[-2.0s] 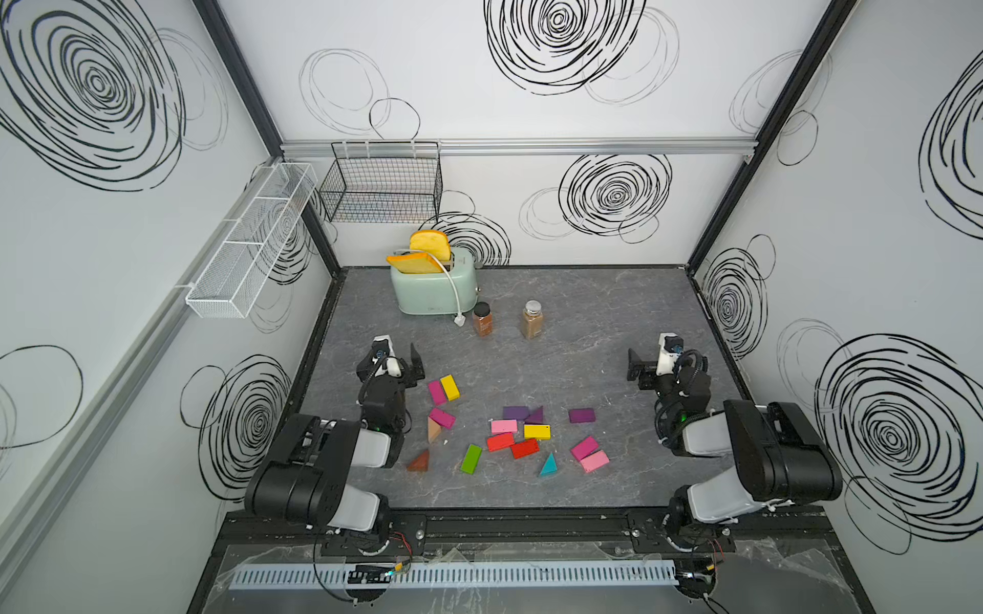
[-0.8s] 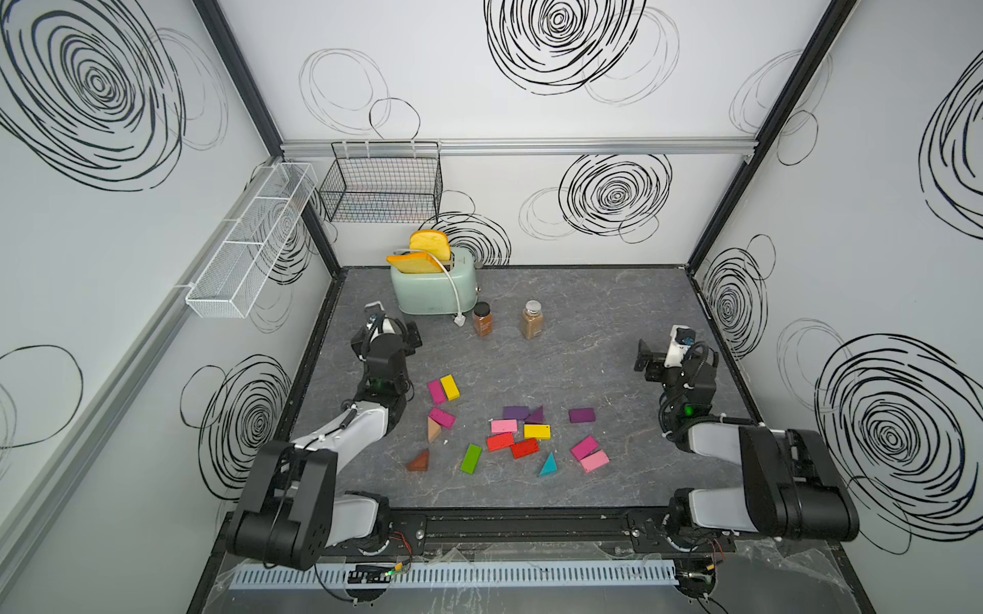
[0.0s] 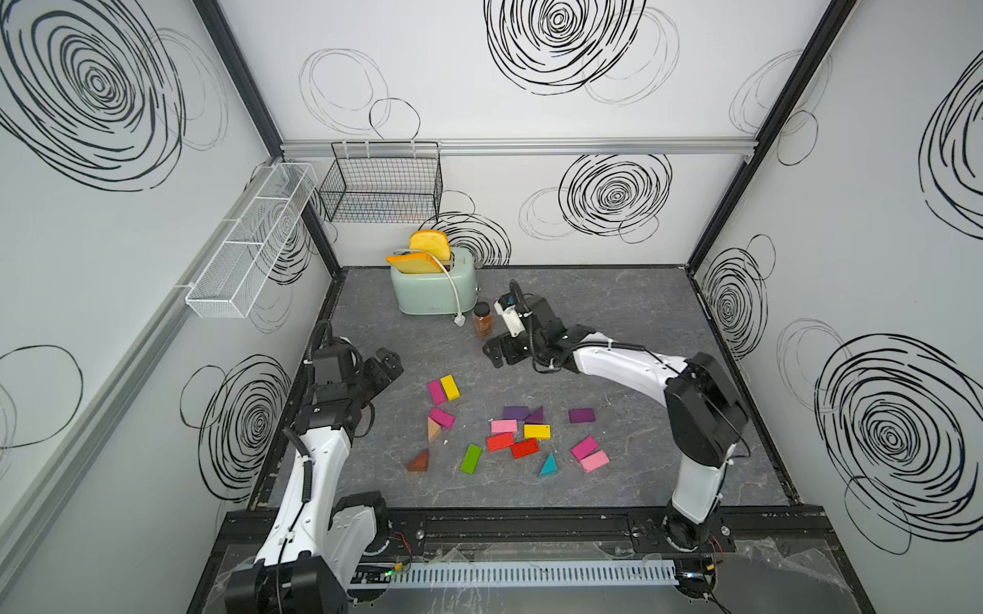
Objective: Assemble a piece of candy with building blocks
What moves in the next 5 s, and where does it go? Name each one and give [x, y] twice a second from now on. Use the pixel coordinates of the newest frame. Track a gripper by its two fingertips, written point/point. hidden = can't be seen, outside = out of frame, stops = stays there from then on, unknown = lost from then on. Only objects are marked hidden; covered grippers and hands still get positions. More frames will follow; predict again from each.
yellow rectangular block: [450, 387] [450, 387] [450, 387] hidden hidden hidden hidden [478, 373] hidden hidden hidden
magenta rectangular block: [436, 391] [436, 391] [436, 391] hidden [438, 391] [447, 390] [459, 387] [472, 385] hidden hidden hidden
left gripper: [381, 348]/[398, 356] [373, 365]/[393, 373] [373, 370]/[396, 377] [373, 371]/[398, 378] [373, 371]/[398, 378] [376, 370]/[400, 376] [380, 369]/[403, 375] [384, 367]/[405, 373] [390, 373]/[412, 381] stops
right gripper: [484, 348]/[498, 367] [447, 378]/[459, 396] [433, 384]/[448, 400] [421, 389]/[435, 407] [424, 391]/[441, 410] [439, 392]/[458, 406] [457, 392]/[477, 402] [475, 393]/[496, 398] [461, 419]/[486, 427] [452, 430]/[476, 441] [446, 428]/[470, 438]

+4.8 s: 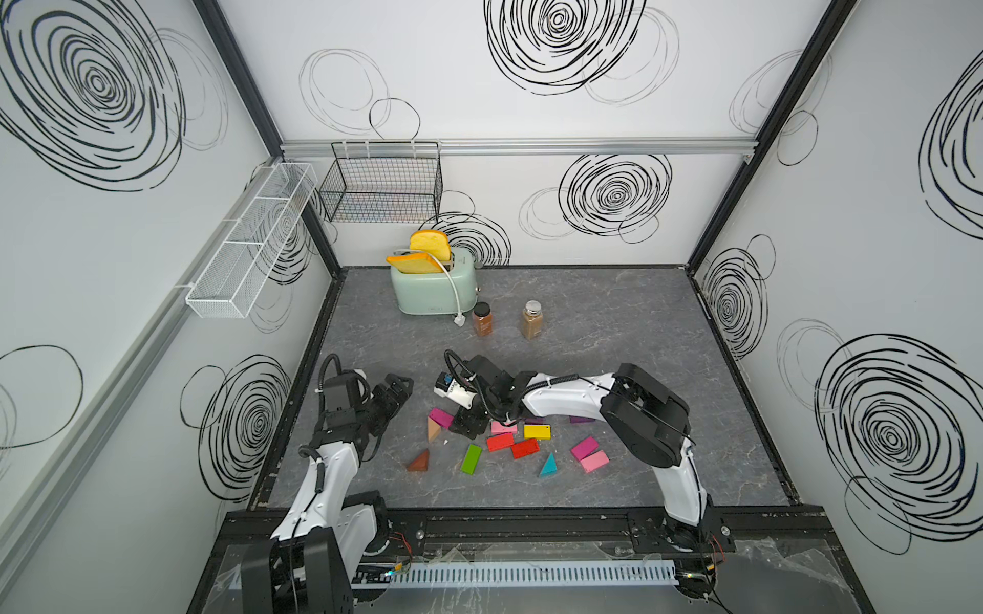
magenta rectangular block: [441, 418] [441, 416] [457, 413] [471, 408] [476, 401] stops
left gripper: [389, 375]/[413, 381] [389, 373]/[413, 381] [390, 373]/[414, 381] [392, 373]/[416, 380] [396, 371]/[421, 377] [405, 367]/[430, 373] stops
right gripper: [450, 428]/[473, 439] [440, 427]/[464, 436] [455, 422]/[480, 432] [470, 415]/[496, 426] [477, 406]/[503, 418] [487, 402]/[512, 416] [501, 418]/[525, 430] [506, 435]/[531, 444] [503, 444]/[529, 449] [500, 448]/[527, 453] [498, 452]/[524, 458]

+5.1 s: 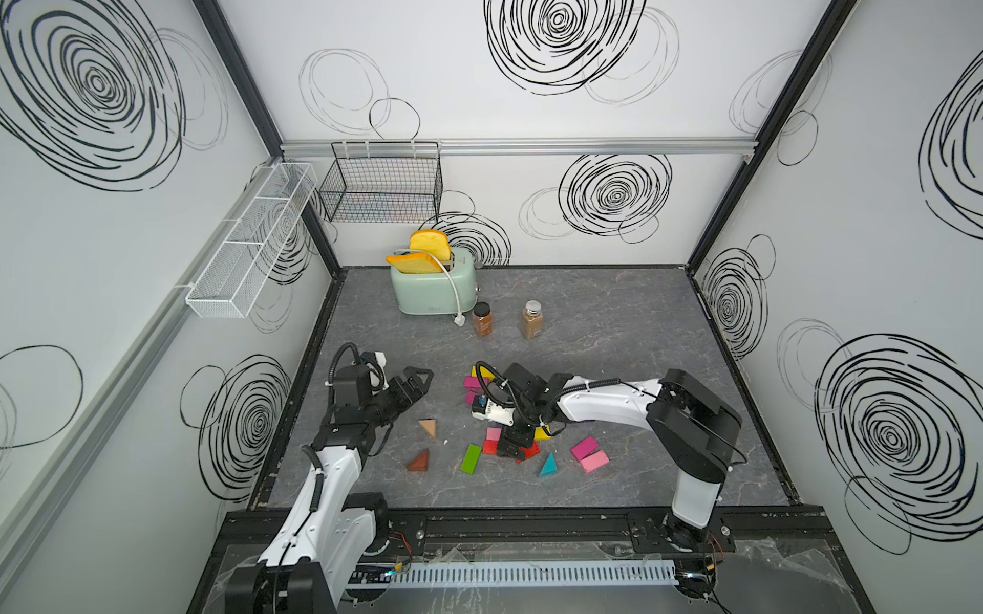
light pink rectangular block: [499, 434] [500, 428] [510, 406] [504, 390] stops
red rectangular block: [498, 448] [499, 442] [507, 419] [501, 402] stops
left gripper: [407, 367]/[433, 373] [404, 365]/[428, 371] [404, 365]/[429, 371] [409, 362]/[434, 368] [432, 355]/[457, 358] [448, 350]/[472, 352] [454, 351]/[476, 351] [461, 348]/[483, 346] [466, 346]/[488, 344] [458, 333]/[478, 335] [467, 384]/[485, 393]
right gripper: [498, 453]/[524, 459] [499, 449]/[524, 457] [507, 427]/[532, 434] [505, 405]/[530, 414] [519, 388]/[543, 406] [533, 380]/[557, 403] [541, 376]/[565, 399] [543, 375]/[566, 396] [545, 374]/[567, 394] [547, 373]/[568, 394] [536, 364]/[556, 382]

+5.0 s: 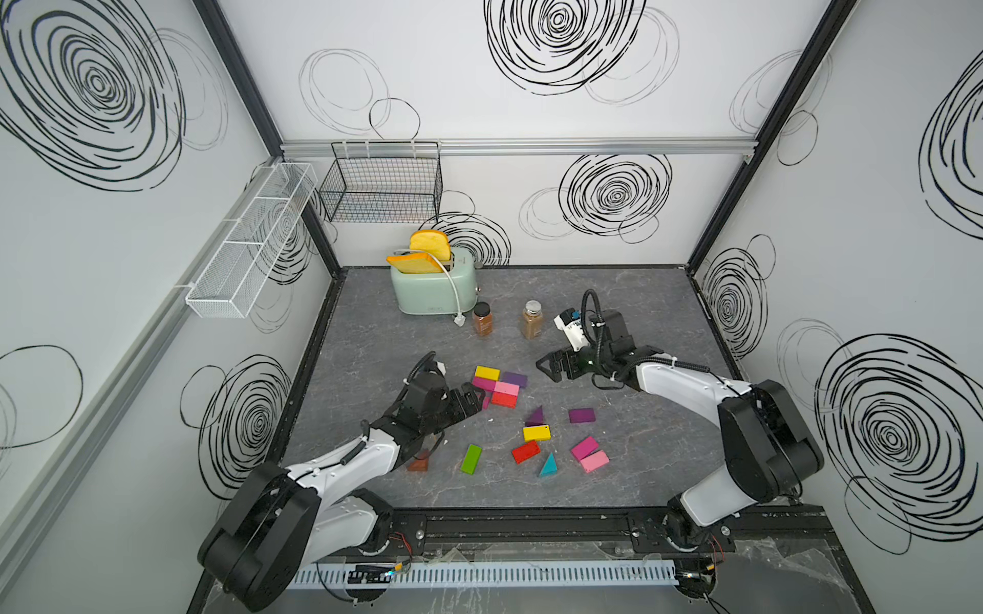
left gripper: [467, 384]/[485, 393] [475, 387]/[495, 396] [482, 382]/[502, 390] [480, 375]/[502, 382] [464, 356]/[486, 359] [458, 346]/[480, 347] [464, 351]/[485, 348] [462, 353]/[484, 348] [464, 352]/[486, 348] [467, 343]/[488, 340] [472, 341]/[493, 340]

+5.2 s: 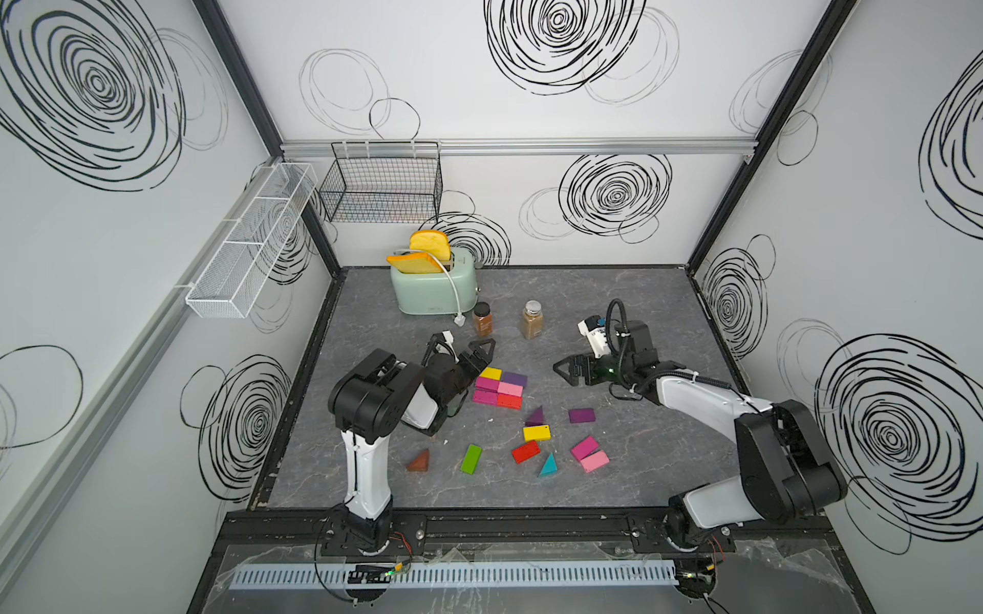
left gripper: [473, 342]/[495, 341] [475, 345]/[498, 344] [469, 350]/[490, 352] [474, 384]/[494, 392] [484, 389]/[505, 398] [490, 384]/[511, 392] [494, 384]/[515, 392] [502, 392]/[523, 401] [518, 392]/[538, 403] [520, 387]/[541, 397] [519, 385]/[540, 394]
right gripper: [553, 368]/[574, 387] [553, 368]/[574, 387] [548, 367]/[569, 385] [513, 356]/[528, 370] [497, 358]/[511, 372] [491, 356]/[505, 370] [492, 355]/[506, 369] [505, 349]/[518, 363] [518, 349]/[531, 364] [510, 359]/[524, 373] [511, 358]/[524, 372]

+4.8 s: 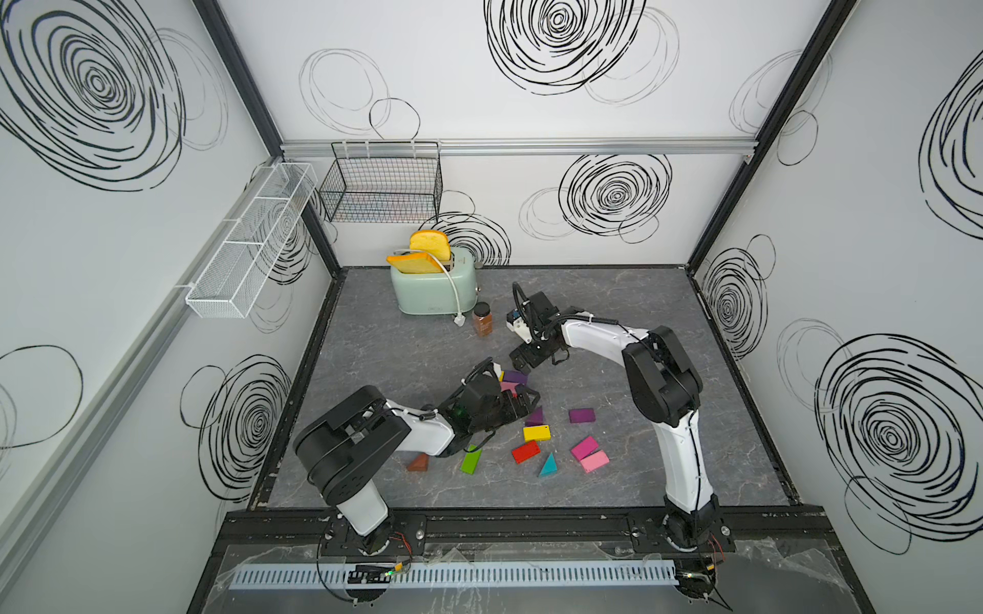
left gripper: [519, 385]/[541, 394] [518, 384]/[538, 393] [495, 375]/[518, 383] [458, 356]/[486, 359] [447, 348]/[474, 348] [459, 350]/[483, 348] [466, 350]/[487, 347] [468, 351]/[489, 346] [470, 352]/[491, 346] [471, 352]/[494, 347] [466, 342]/[488, 340]
right gripper: [510, 359]/[524, 373] [512, 356]/[526, 371] [531, 342]/[545, 361] [539, 345]/[553, 369] [537, 342]/[549, 371] [545, 340]/[556, 369] [558, 339]/[567, 367] [559, 339]/[569, 367] [561, 340]/[572, 368] [563, 342]/[575, 370] [564, 349]/[577, 376]

